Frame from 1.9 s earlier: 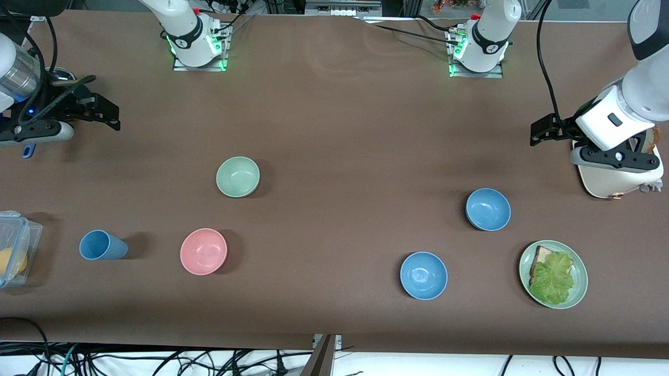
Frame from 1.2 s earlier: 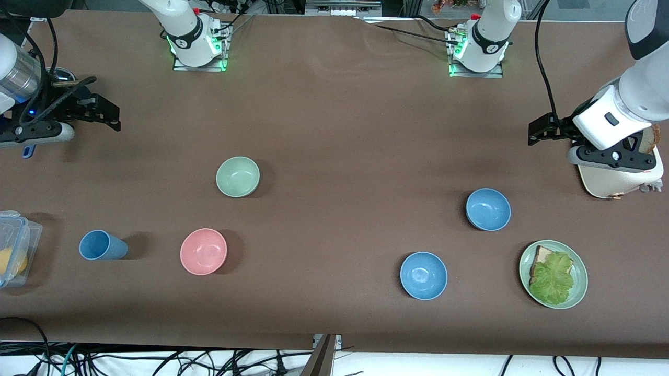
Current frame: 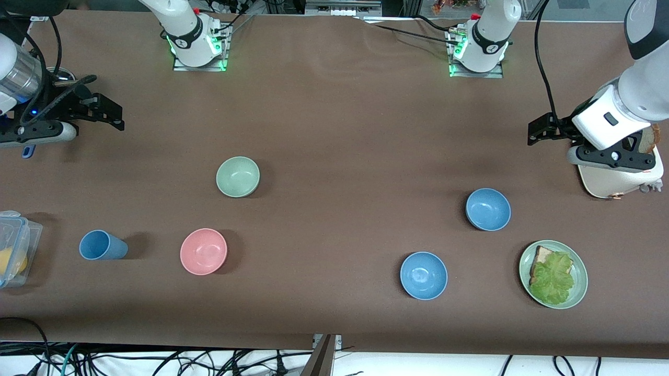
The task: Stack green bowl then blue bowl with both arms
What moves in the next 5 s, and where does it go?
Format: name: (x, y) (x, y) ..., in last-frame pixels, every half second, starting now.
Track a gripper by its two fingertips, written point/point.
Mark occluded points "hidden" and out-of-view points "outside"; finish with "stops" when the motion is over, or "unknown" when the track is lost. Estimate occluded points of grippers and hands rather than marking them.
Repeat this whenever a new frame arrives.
green bowl: (238, 176) (238, 176) (238, 176) (238, 176) (238, 176) (238, 176) (238, 176) (238, 176) (241, 176) (259, 171) (317, 168)
robot's right gripper: (79, 132)/(121, 127) (79, 132)/(121, 127) (80, 132)/(121, 127) (80, 133)/(122, 128) (103, 146)/(141, 141) (130, 158)/(165, 152) (178, 165)/(207, 160) (199, 174)/(226, 170) (214, 177)/(227, 176) (240, 176)/(241, 175) (295, 171)/(296, 171)

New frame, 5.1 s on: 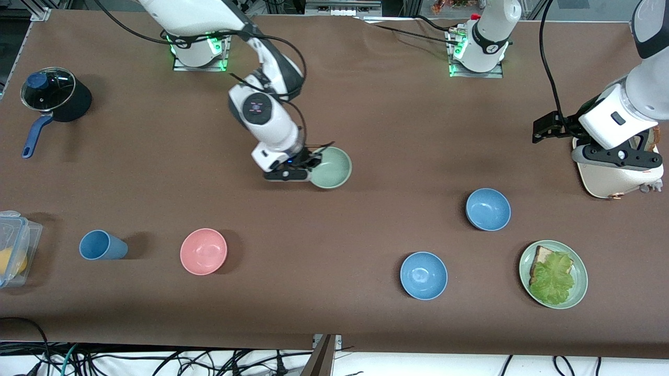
blue bowl: (488, 209) (488, 209) (488, 209) (488, 209) (488, 209) (488, 209) (486, 206) (485, 203) (477, 199) (402, 180) (343, 169)
robot's left gripper: (535, 139)/(576, 144) (535, 139)/(576, 144) (535, 139)/(576, 144) (533, 139)/(573, 145) (503, 175)/(537, 180) (498, 202)/(528, 207) (489, 204)/(514, 209) (503, 206)/(509, 208) (494, 202)/(496, 203) (423, 181)/(424, 181) (362, 168)/(364, 168)
robot's right gripper: (309, 169)/(310, 169) (317, 176)/(323, 176) (272, 186)/(299, 190) (149, 167)/(184, 169) (74, 140)/(112, 136) (69, 139)/(111, 134) (74, 137)/(115, 131) (82, 138)/(122, 131) (78, 137)/(118, 131) stops

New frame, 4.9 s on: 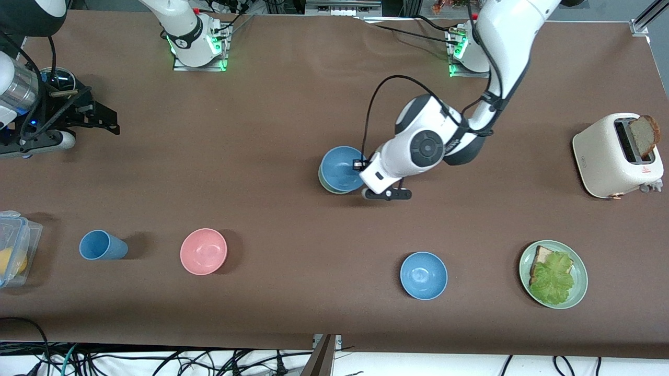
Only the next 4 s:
robot's left gripper: (364, 169)/(366, 169) (362, 167)/(363, 167) (357, 168)/(360, 168) (349, 171)/(369, 171) (389, 168)/(420, 166) (469, 146)/(508, 149) (543, 124)/(584, 125) (533, 118)/(572, 120) (533, 122)/(573, 124)

